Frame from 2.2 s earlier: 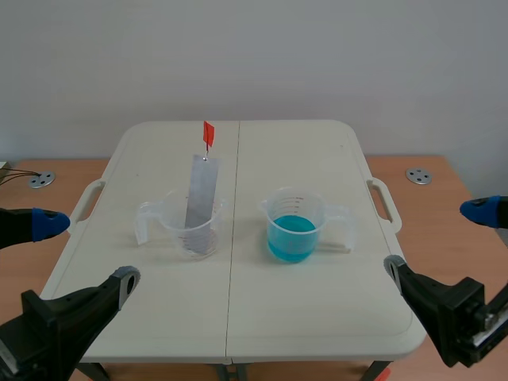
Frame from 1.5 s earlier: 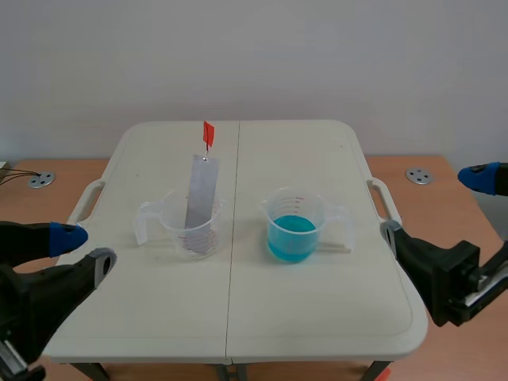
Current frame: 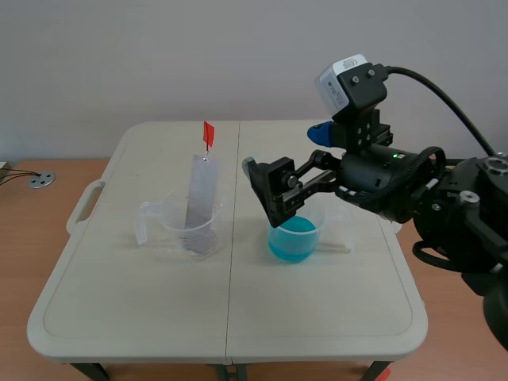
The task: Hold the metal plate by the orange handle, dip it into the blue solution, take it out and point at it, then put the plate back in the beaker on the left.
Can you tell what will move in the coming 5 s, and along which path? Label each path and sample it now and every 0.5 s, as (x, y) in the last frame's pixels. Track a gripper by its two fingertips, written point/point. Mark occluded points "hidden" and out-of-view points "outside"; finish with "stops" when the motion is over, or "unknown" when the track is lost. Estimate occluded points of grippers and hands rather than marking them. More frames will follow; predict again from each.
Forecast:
metal plate with orange handle: (202, 197) (202, 197) (202, 197) (202, 197) (202, 197) (200, 197) (199, 197) (185, 190) (181, 187) (174, 180) (175, 153)
robot's right gripper: (256, 162)/(316, 136) (228, 159)/(282, 136) (189, 148)/(242, 127) (176, 146)/(229, 127) (177, 142)/(228, 124) (192, 139)/(216, 130) (203, 135)/(205, 134) (180, 133)/(181, 132) (165, 132)/(166, 132) (164, 111)/(166, 110) (170, 84)/(171, 83)

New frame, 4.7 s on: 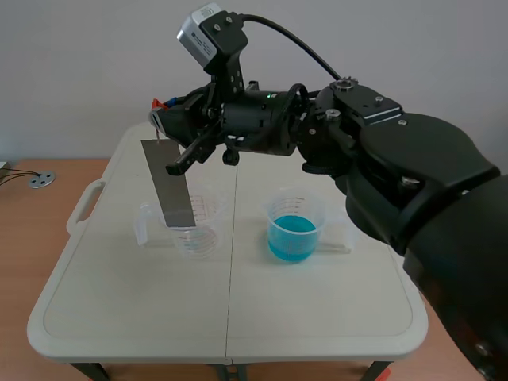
metal plate with orange handle: (168, 175) (179, 139) (206, 101) (254, 107) (295, 112) (318, 110) (319, 110) stops
robot's left gripper: outside outside outside (11, 230)/(11, 230) (75, 206)/(75, 206) (176, 187)/(176, 187) (233, 190)/(233, 190) (262, 179)/(262, 179) (269, 171)/(269, 171) (268, 169)/(268, 169) (135, 215)/(135, 215)
robot's right gripper: (159, 113)/(160, 112) (168, 64)/(170, 63) (205, 16)/(207, 15) (275, 16)/(277, 15) (328, 31)/(330, 30) (348, 25)/(350, 24) stops

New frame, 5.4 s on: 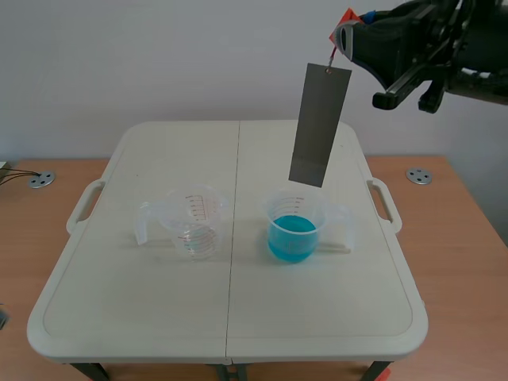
metal plate with orange handle: (320, 115) (319, 139) (305, 178) (303, 192) (302, 203) (302, 203) (302, 203) (302, 203) (302, 203) (302, 203) (297, 187)
robot's left gripper: (4, 311)/(4, 311) outside outside outside outside outside stops
robot's right gripper: (348, 31)/(349, 30) (342, 65)/(343, 65) (322, 116)/(323, 115) (312, 153)/(313, 152) (312, 157)/(313, 156) (312, 157)/(313, 156) (312, 157)/(313, 157) (312, 157)/(313, 157) (312, 157)/(313, 157) (312, 155)/(313, 154) (309, 140)/(310, 139)

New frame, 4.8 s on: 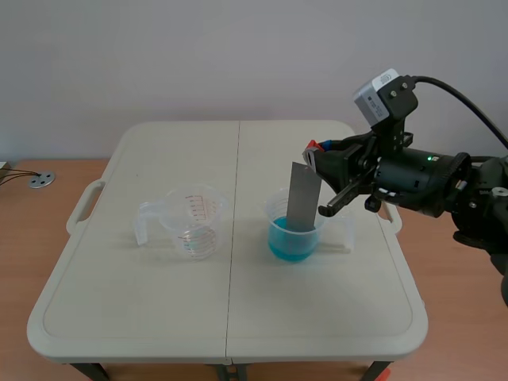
metal plate with orange handle: (302, 202) (290, 165) (288, 125) (289, 110) (289, 107) (286, 109) (286, 110) (286, 110) (286, 110) (286, 110) (282, 108)
robot's left gripper: outside outside outside (26, 266)/(26, 266) (135, 198)/(135, 198) (194, 167)/(194, 167) (231, 182)/(231, 182) (236, 176)/(236, 176) (236, 176)/(236, 176) (139, 169)/(139, 169) (17, 277)/(17, 277)
robot's right gripper: (312, 153)/(313, 152) (300, 113)/(301, 112) (306, 56)/(308, 54) (308, 23)/(310, 21) stops

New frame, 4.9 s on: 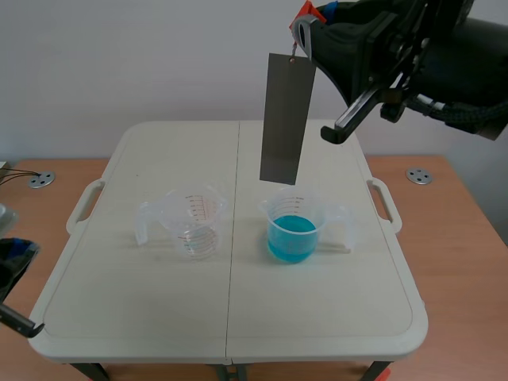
metal plate with orange handle: (287, 110) (262, 102) (237, 94) (210, 100) (194, 123) (190, 143) (189, 154) (187, 165) (191, 186) (194, 200) (193, 198)
robot's left gripper: (34, 249)/(34, 249) outside outside outside outside outside outside outside outside outside outside
robot's right gripper: (308, 23)/(310, 22) (308, 19)/(310, 18) outside (214, 11)/(216, 10) (195, 44)/(196, 43) (188, 73)/(189, 72) (176, 78)/(177, 77) (183, 101)/(184, 100) (185, 134)/(186, 133) (186, 154)/(200, 145) (171, 162)/(222, 130)

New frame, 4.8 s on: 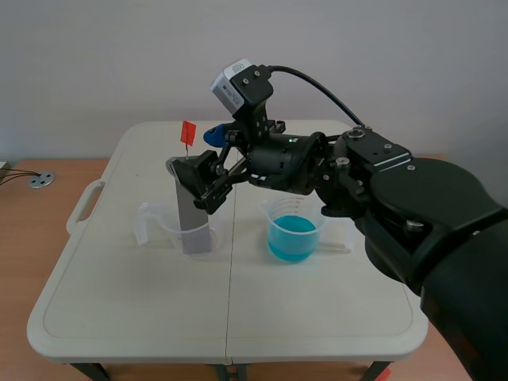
robot's left gripper: outside outside outside outside (20, 130)/(97, 192) (79, 149)/(149, 212) stops
robot's right gripper: (176, 160)/(211, 137) (173, 161)/(224, 130) (239, 143)/(289, 110) (293, 171)/(347, 129) (326, 224)/(384, 172) (341, 260)/(400, 204) stops

